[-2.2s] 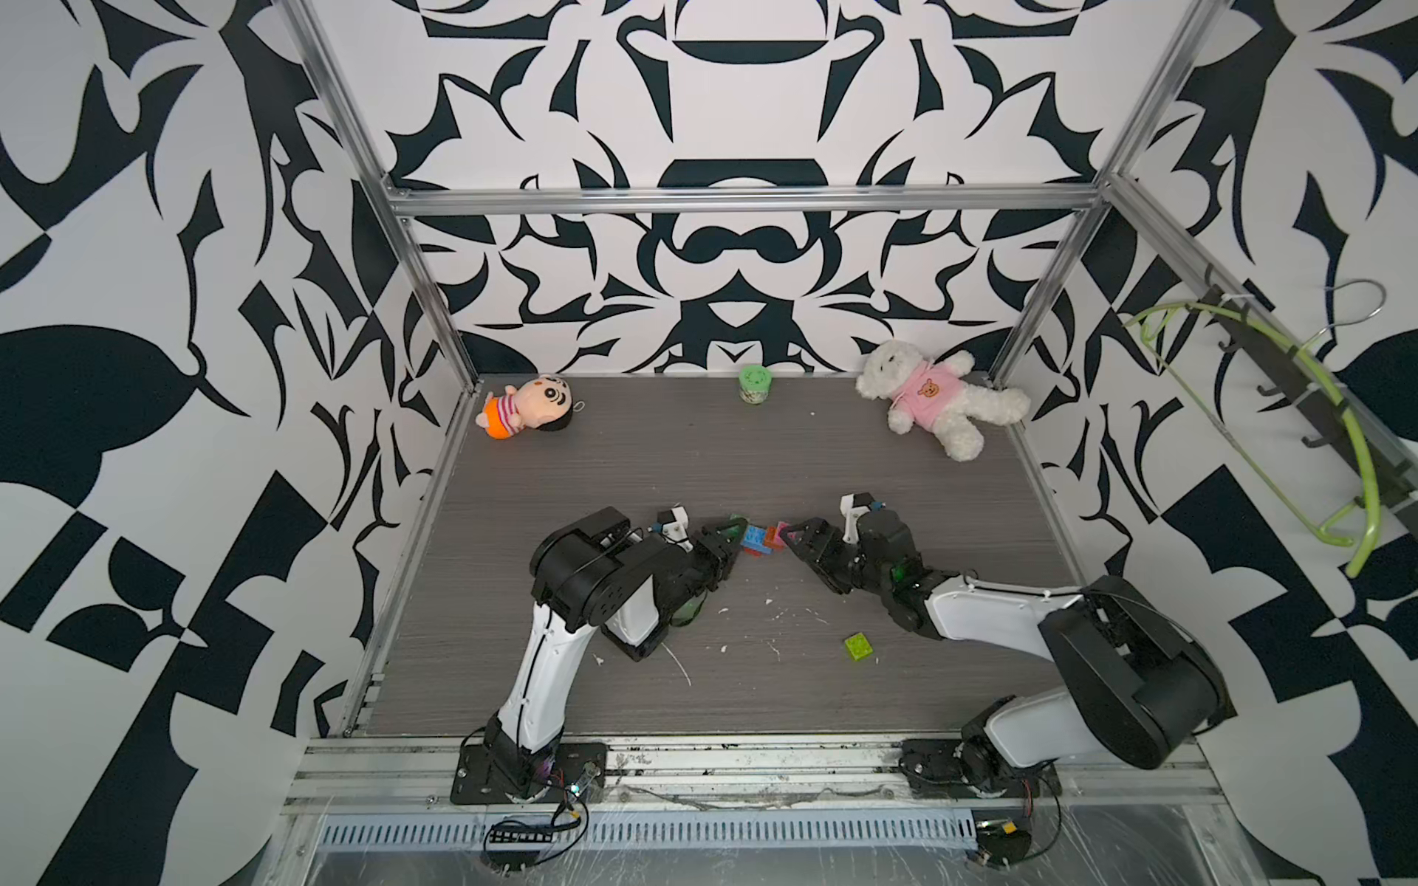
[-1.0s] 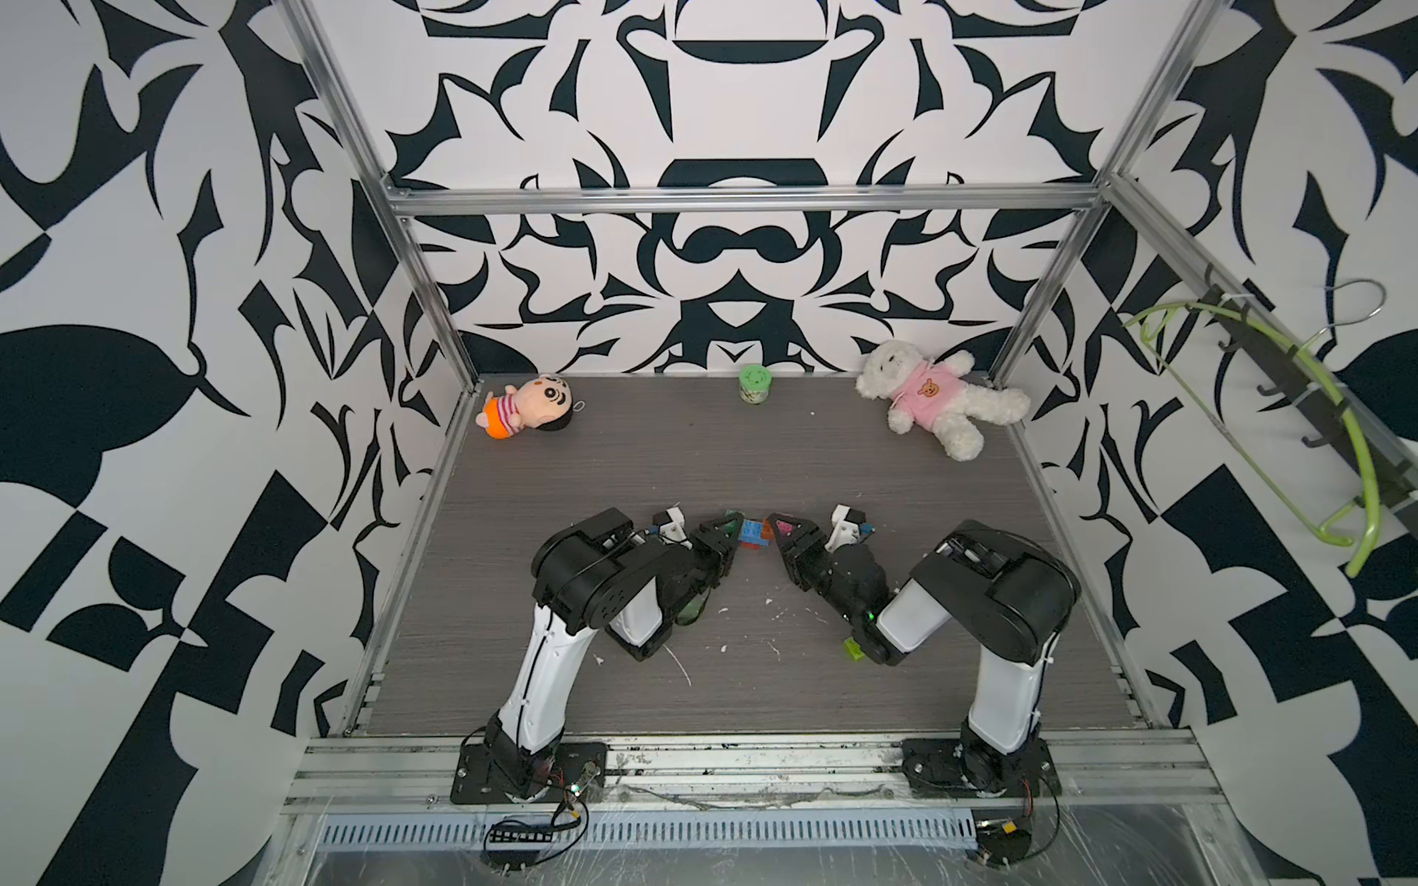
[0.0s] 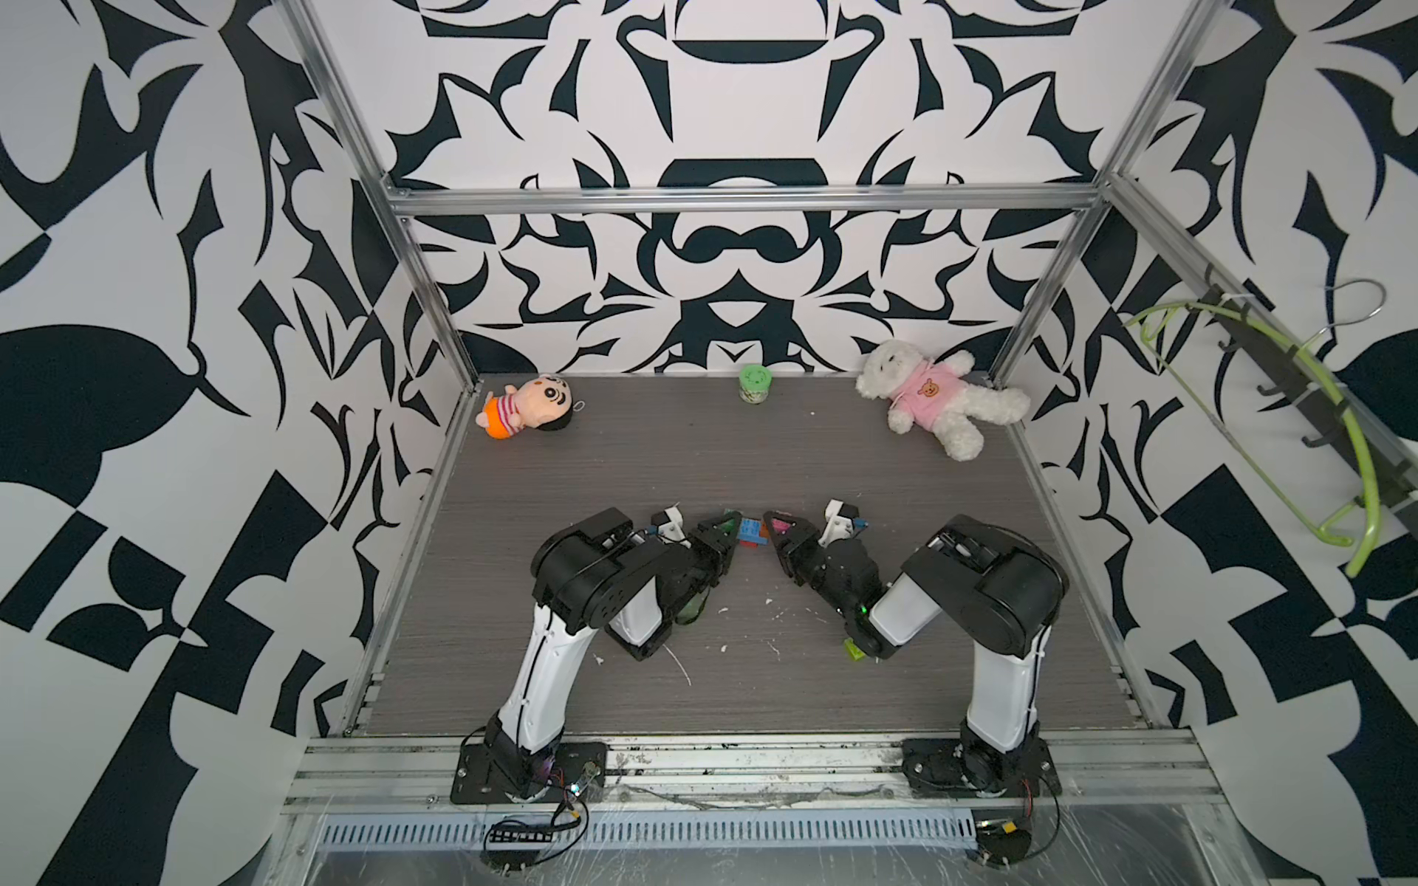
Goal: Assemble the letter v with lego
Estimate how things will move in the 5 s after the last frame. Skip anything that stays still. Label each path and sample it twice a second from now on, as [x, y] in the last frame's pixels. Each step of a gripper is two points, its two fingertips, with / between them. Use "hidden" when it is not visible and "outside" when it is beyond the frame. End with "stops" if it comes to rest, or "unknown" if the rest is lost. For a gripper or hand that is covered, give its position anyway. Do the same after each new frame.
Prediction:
multicolored lego assembly: [753, 529] [751, 529] [751, 529] [751, 529] [751, 528] [751, 527] [746, 527] [747, 529] [715, 538] [690, 544] [695, 541]
left gripper: [740, 512]/[736, 536] [740, 512]/[736, 536] [738, 512]/[733, 536] [738, 512]/[733, 536] [738, 512]/[735, 536] [738, 509]/[735, 534] [732, 508]/[725, 532] [741, 504]/[725, 526] [726, 521]/[705, 522] [716, 534]/[692, 519] [727, 536]/[704, 520]
right gripper: [767, 512]/[776, 536] [762, 512]/[773, 536] [760, 512]/[771, 536] [764, 512]/[773, 538] [757, 517]/[768, 540] [752, 521]/[763, 543] [783, 501]/[793, 532] [820, 492]/[830, 529] [824, 515]/[834, 548] [826, 541]/[837, 571] [826, 579]/[832, 610]

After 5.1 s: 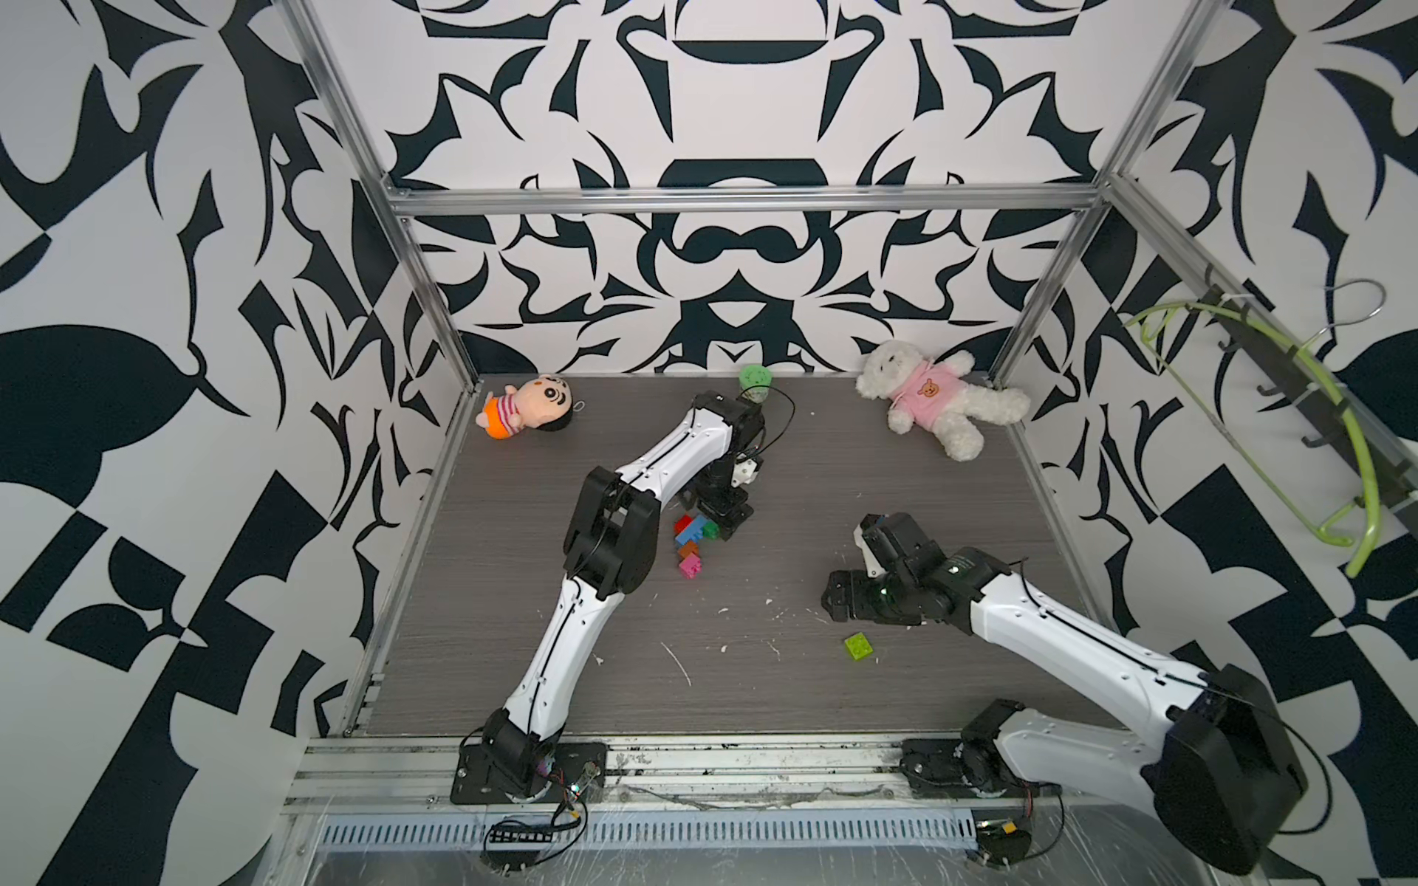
left gripper: [729, 536]/[707, 521] [680, 436]/[682, 470] [693, 451]/[700, 482] [706, 466]/[717, 494] [713, 474]/[727, 501] [722, 476]/[735, 503] [735, 443]/[755, 469] [650, 436]/[671, 460] [630, 451]/[649, 476] [620, 459]/[640, 483] [632, 450]/[651, 476]
right gripper: [826, 587]/[831, 618] [831, 618]/[837, 647] [829, 618]/[837, 647] [827, 618]/[837, 647] [824, 622]/[836, 649] [819, 629]/[833, 653] [796, 610]/[823, 636] [751, 568]/[780, 594] [734, 545]/[751, 570] [736, 545]/[748, 567] [775, 574]/[790, 598]

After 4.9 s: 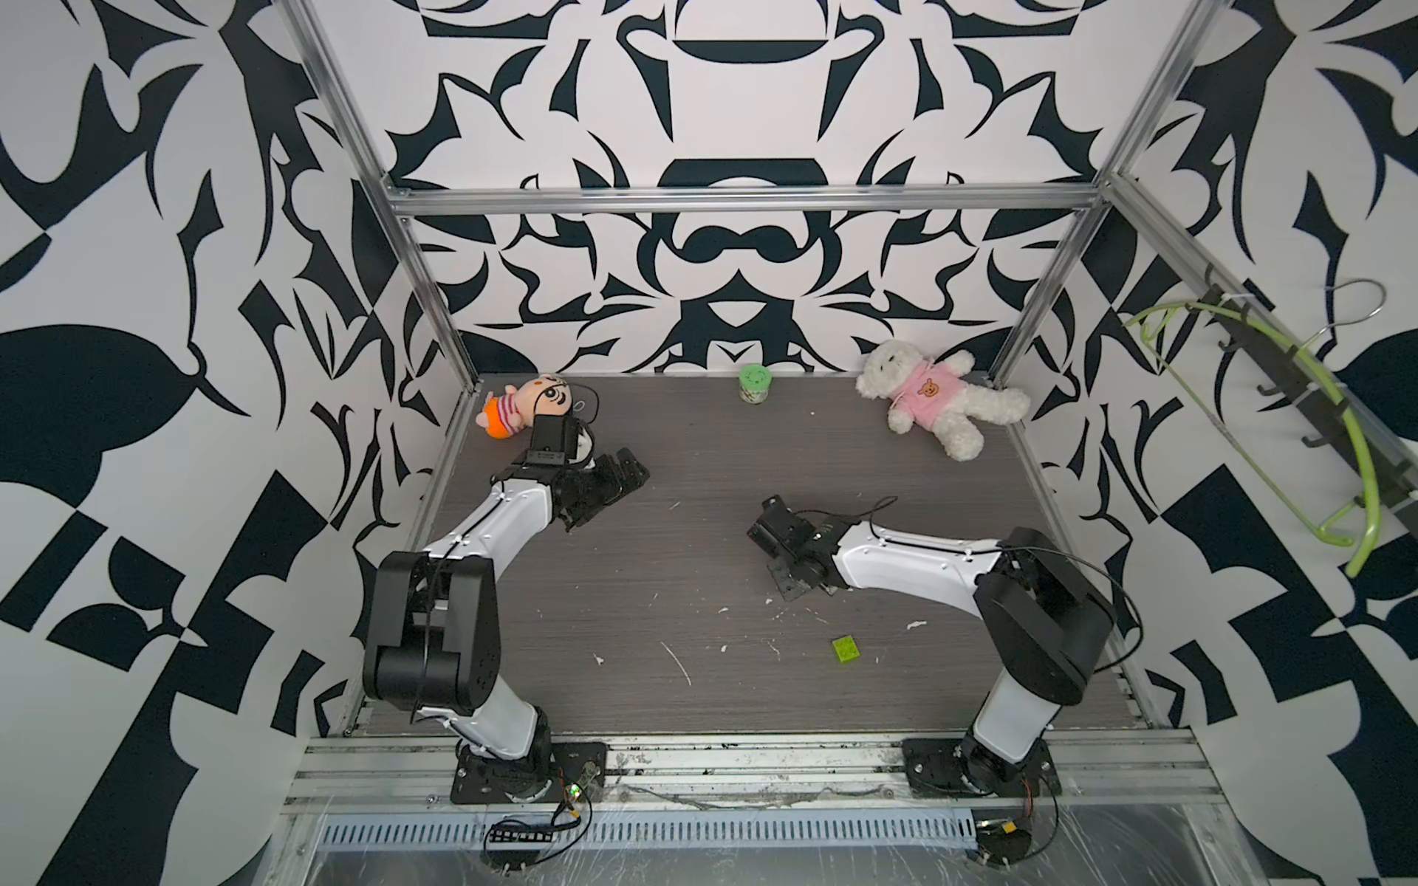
lime green lego brick: [846, 649] [846, 649] [846, 649] [846, 649] [846, 649] hidden [771, 532] [760, 512] [756, 490] [758, 514] [749, 505]
left gripper: [629, 450]/[649, 476] [642, 450]/[660, 476] [639, 462]/[655, 492] [640, 463]/[658, 492] [649, 470]/[667, 498] [654, 474]/[674, 501] [706, 501]/[708, 518] [729, 501]/[724, 512] [736, 472]/[731, 481] [738, 472]/[722, 498] [758, 494]/[747, 512]
right gripper: [776, 571]/[791, 596] [773, 585]/[787, 607] [742, 558]/[749, 586] [831, 571]/[835, 602] [826, 633]/[837, 658] [822, 633]/[837, 658] [778, 558]/[790, 577] [749, 505]/[760, 521] [749, 481]/[756, 496] [760, 505]/[753, 527] [749, 494]/[742, 516]

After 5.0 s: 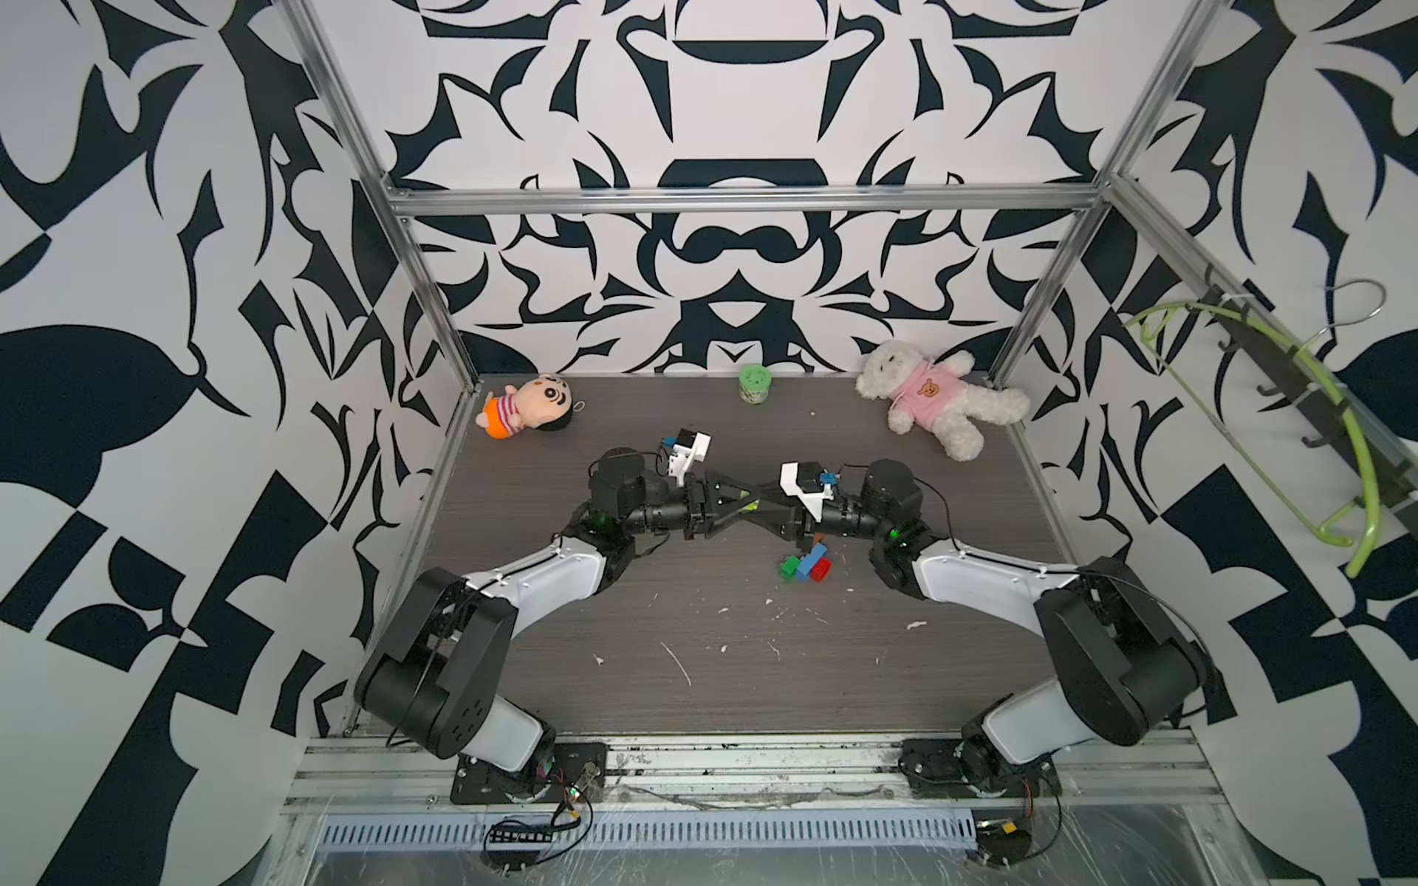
lime green lego brick: [749, 505] [742, 514] [718, 492] [713, 490] [709, 486] [718, 481] [716, 525] [711, 589] stops
left gripper: [758, 494]/[747, 512] [751, 498]/[740, 518] [731, 483]/[720, 501] [727, 481]/[716, 498] [724, 477]/[713, 495] [729, 467]/[713, 490] [685, 477]/[685, 491] [667, 488]/[674, 499] [667, 494]/[674, 505] [672, 503]/[677, 518] [732, 568]/[724, 597]
right gripper: [749, 494]/[742, 516] [742, 501]/[736, 525] [702, 547]/[740, 585] [711, 507]/[740, 549] [708, 502]/[737, 548] [711, 490]/[729, 518] [719, 520]/[724, 544] [715, 576]/[720, 596] [712, 576]/[721, 596] [724, 569]/[735, 590] [785, 509]/[814, 538]

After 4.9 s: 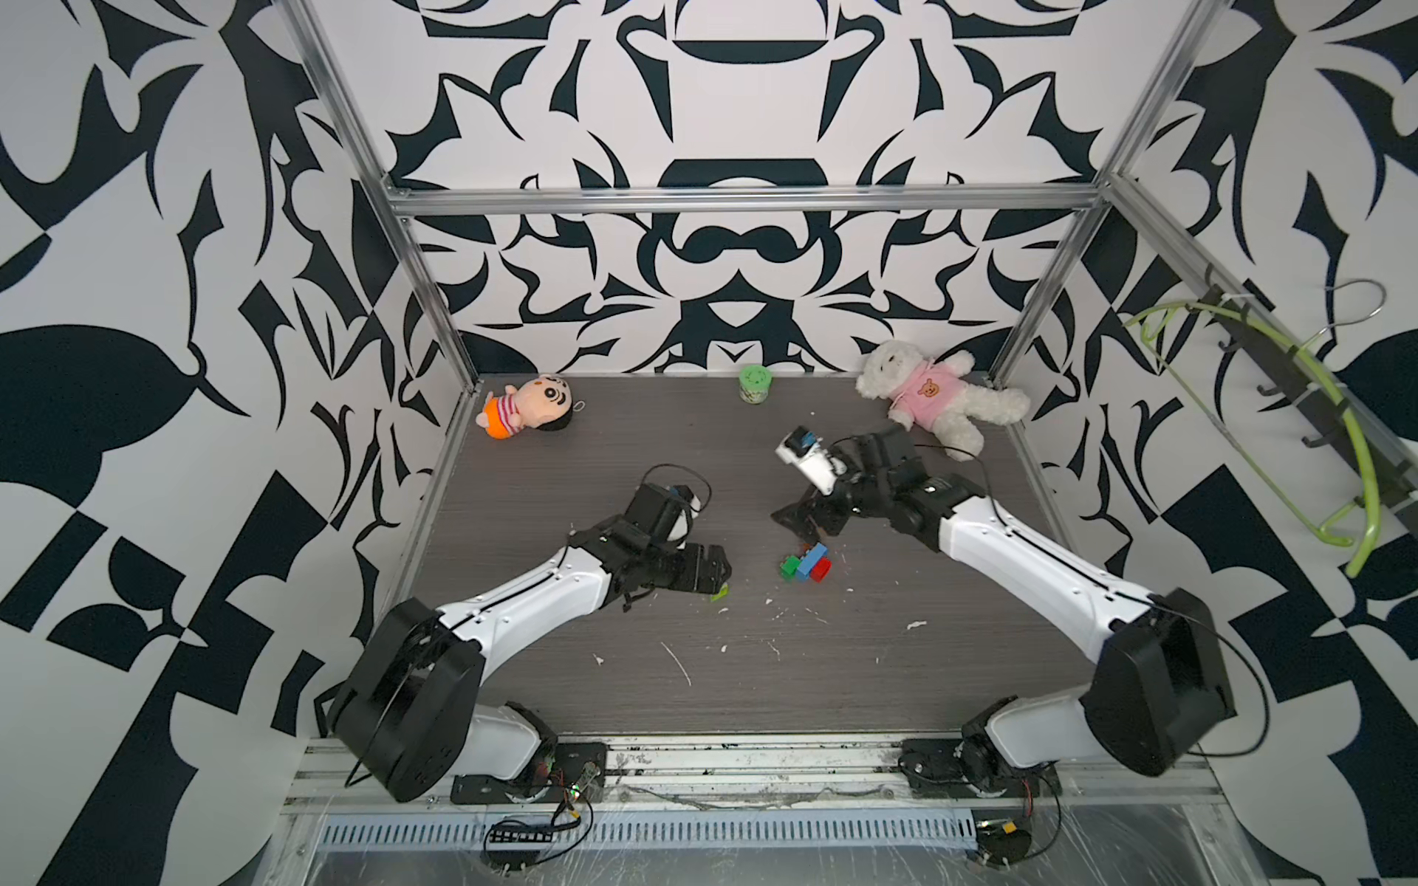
left gripper: [729, 563]/[722, 591] [740, 582]/[729, 612] [742, 576]/[730, 606] [761, 566]/[748, 594] [783, 561]/[768, 588] [784, 565]/[769, 591] [792, 563]/[778, 591] stops
right gripper: [773, 514]/[806, 543] [821, 496]/[839, 525] [827, 496]/[844, 525] [832, 502]/[845, 530] [833, 514]/[845, 539] [833, 520]/[846, 546] [834, 521]/[846, 547] [835, 521]/[846, 547] [830, 526]/[844, 550] stops

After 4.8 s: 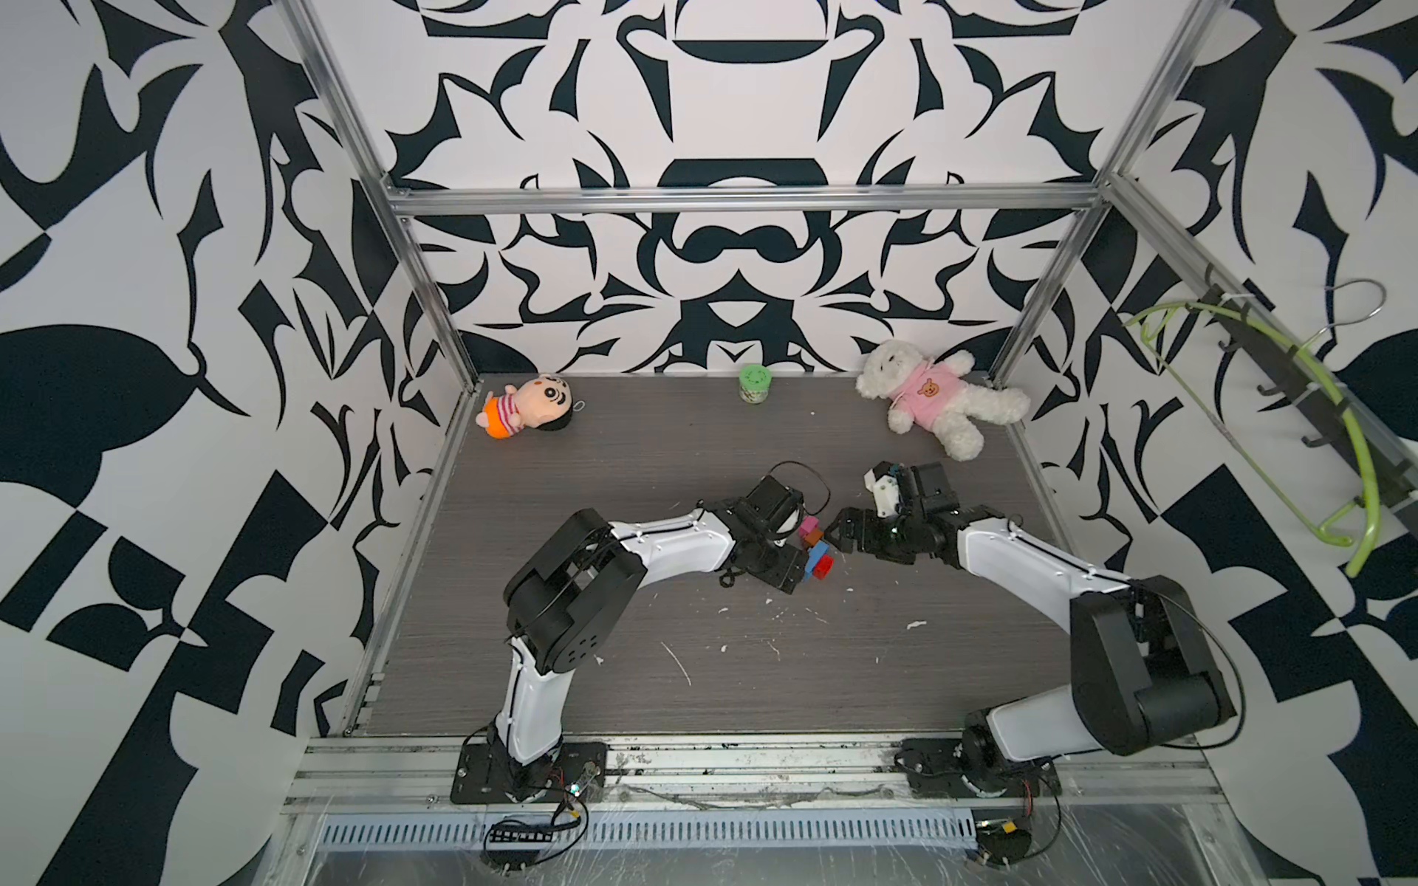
left gripper: [804, 565]/[791, 591] [788, 552]/[778, 584] [775, 546]/[767, 580] [771, 544]/[762, 578] [774, 547]/[766, 580] [785, 553]/[771, 583] [791, 559]/[772, 584] [793, 563]/[774, 587] stops
right gripper: [824, 529]/[842, 552] [811, 524]/[825, 546] [804, 528]/[817, 551] [798, 534]/[812, 558] stops

